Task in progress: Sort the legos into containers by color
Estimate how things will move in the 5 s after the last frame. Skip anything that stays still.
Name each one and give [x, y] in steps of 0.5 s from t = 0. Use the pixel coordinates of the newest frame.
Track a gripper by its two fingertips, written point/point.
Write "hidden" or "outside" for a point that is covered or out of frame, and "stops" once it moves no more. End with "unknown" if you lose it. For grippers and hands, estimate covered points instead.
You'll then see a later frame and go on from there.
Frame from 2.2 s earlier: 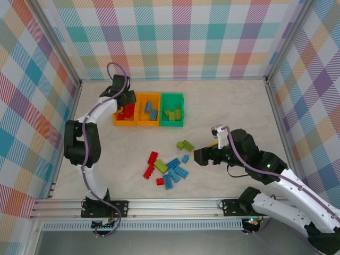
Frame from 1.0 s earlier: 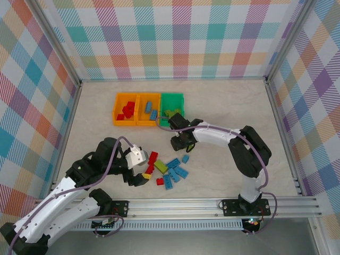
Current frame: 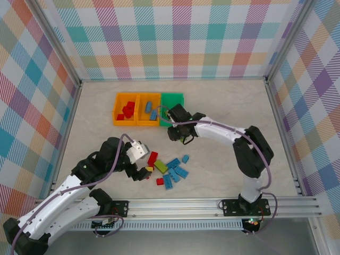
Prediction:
small green brick: hidden hidden [176, 139] [174, 128] [171, 117] [169, 112] [168, 111] stops
long red brick: [152, 158] [152, 158] [152, 158] [152, 158] [152, 158] [152, 158] [152, 158] [151, 159] [148, 149] hidden [124, 114]
robot's left gripper: [142, 150]/[151, 168] [142, 150]/[152, 168] [142, 150]/[152, 168] [142, 150]/[152, 168] [139, 150]/[149, 169] [138, 149]/[151, 165] [143, 150]/[159, 152] [147, 155]/[158, 155] [146, 142]/[152, 143] [123, 103]/[128, 102] [120, 96]/[129, 94]
robot's right gripper: [172, 135]/[176, 133] [172, 140]/[177, 138] [170, 139]/[175, 136] [172, 139]/[175, 138] [165, 105]/[169, 104] [167, 110]/[175, 107] [170, 147]/[182, 141] [177, 151]/[190, 146] [176, 150]/[189, 145] [178, 148]/[191, 144] [185, 148]/[200, 144]

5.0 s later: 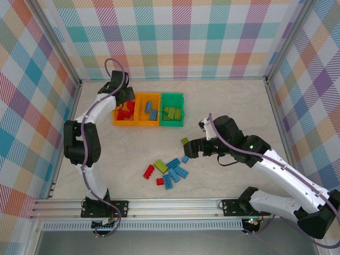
long green brick: [186, 143] hidden [187, 144] [188, 144] hidden hidden [169, 110] stops
long red brick: [149, 172] [149, 172] [149, 172] [149, 172] [149, 172] [149, 172] [149, 172] [149, 172] hidden hidden [126, 107]
robot's left gripper: [119, 96]/[129, 94] [143, 112]/[156, 124] [143, 150]/[150, 172] [144, 147]/[152, 169] [132, 139]/[146, 155] [132, 138]/[148, 151] [139, 160]/[155, 167] [143, 169]/[152, 173] [148, 163]/[151, 164] [125, 112]/[128, 111] [120, 99]/[128, 98]
robot's right gripper: [185, 148]/[200, 144] [183, 142]/[201, 139] [181, 143]/[191, 140] [184, 140]/[189, 139] [170, 102]/[176, 100] [171, 108]/[182, 104] [180, 147]/[192, 138] [182, 154]/[193, 147] [182, 153]/[194, 146] [183, 145]/[197, 139] [187, 143]/[202, 138]

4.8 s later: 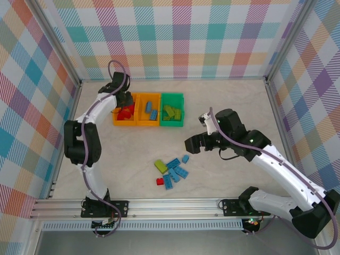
small rounded blue brick: [185, 158] [185, 158] [185, 158] [187, 159] [189, 159] hidden [148, 115] stops
robot's left gripper: [122, 102]/[126, 101] [124, 100]/[133, 99] [149, 135]/[156, 153] [146, 162]/[147, 185] [145, 165]/[145, 188] [125, 148]/[139, 165] [128, 151]/[141, 168] [123, 147]/[139, 152] [141, 160]/[154, 153] [155, 167]/[166, 163] [154, 165]/[159, 164]
robot's right gripper: [185, 144]/[200, 138] [189, 143]/[205, 140] [182, 151]/[198, 153] [181, 157]/[192, 160] [188, 157]/[192, 158] [157, 121]/[161, 121] [146, 107]/[153, 106] [155, 111]/[163, 108] [176, 144]/[186, 137] [178, 150]/[192, 142] [179, 151]/[193, 143]

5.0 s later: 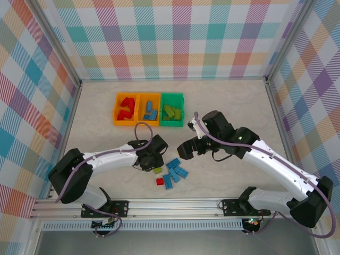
long green brick: [156, 167] hidden [174, 107] stops
long blue brick: [173, 164] [173, 164] [173, 164] [173, 164] [173, 164] [173, 164] [170, 151] [165, 136] [161, 123] [156, 118] [151, 113]
robot's left gripper: [154, 165]/[159, 163] [163, 118]/[169, 117] [167, 97]/[174, 95] [161, 98]/[174, 96] [142, 135]/[152, 151] [144, 162]/[145, 184] [144, 162]/[146, 185] [145, 165]/[145, 188] [137, 152]/[144, 173] [136, 150]/[145, 170] [137, 143]/[152, 150]
robot's right gripper: [179, 151]/[193, 143] [182, 146]/[197, 139] [190, 147]/[206, 141] [188, 147]/[205, 143] [176, 152]/[191, 154] [168, 157]/[183, 163] [170, 160]/[180, 165] [173, 156]/[178, 158] [155, 109]/[161, 108] [147, 99]/[158, 97] [166, 108]/[180, 104]

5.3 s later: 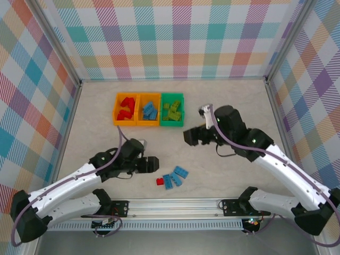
small red brick: [160, 181] hidden hidden hidden hidden hidden hidden hidden [127, 108] stops
robot's left gripper: [143, 165]/[157, 164] [151, 182]/[163, 181] [152, 183]/[161, 182] [142, 167]/[148, 167] [124, 113]/[129, 112] [124, 105]/[133, 101] [134, 112]/[147, 118] [137, 166]/[139, 188] [142, 172]/[140, 195] [143, 168]/[144, 191] [143, 168]/[144, 191]
robot's right gripper: [184, 133]/[199, 127] [189, 146]/[203, 142] [189, 148]/[204, 144] [185, 150]/[199, 147] [180, 156]/[192, 153] [184, 158]/[197, 155] [183, 172]/[197, 168] [182, 177]/[193, 172] [185, 175]/[189, 173] [182, 167]/[191, 162] [178, 171]/[185, 165]

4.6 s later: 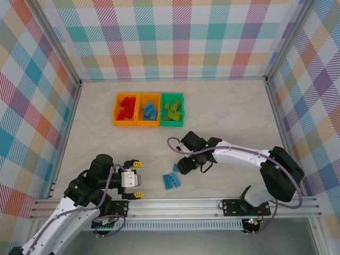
long blue brick: [180, 168] hidden hidden hidden [147, 110] stops
robot's left gripper: [143, 168]/[144, 191] [143, 168]/[144, 191] [143, 166]/[145, 189] [139, 151]/[150, 169] [131, 141]/[148, 149] [138, 162]/[150, 155] [161, 182]/[172, 182] [164, 181]/[172, 182] [160, 179]/[168, 180] [165, 178]/[169, 178] [152, 137]/[155, 136]
robot's right gripper: [181, 169]/[190, 163] [178, 172]/[185, 166] [178, 163]/[182, 160] [154, 115]/[159, 113] [147, 101]/[154, 99] [165, 118]/[177, 111] [189, 151]/[205, 144] [189, 150]/[204, 144] [189, 150]/[205, 144] [186, 151]/[202, 146] [185, 151]/[200, 146]

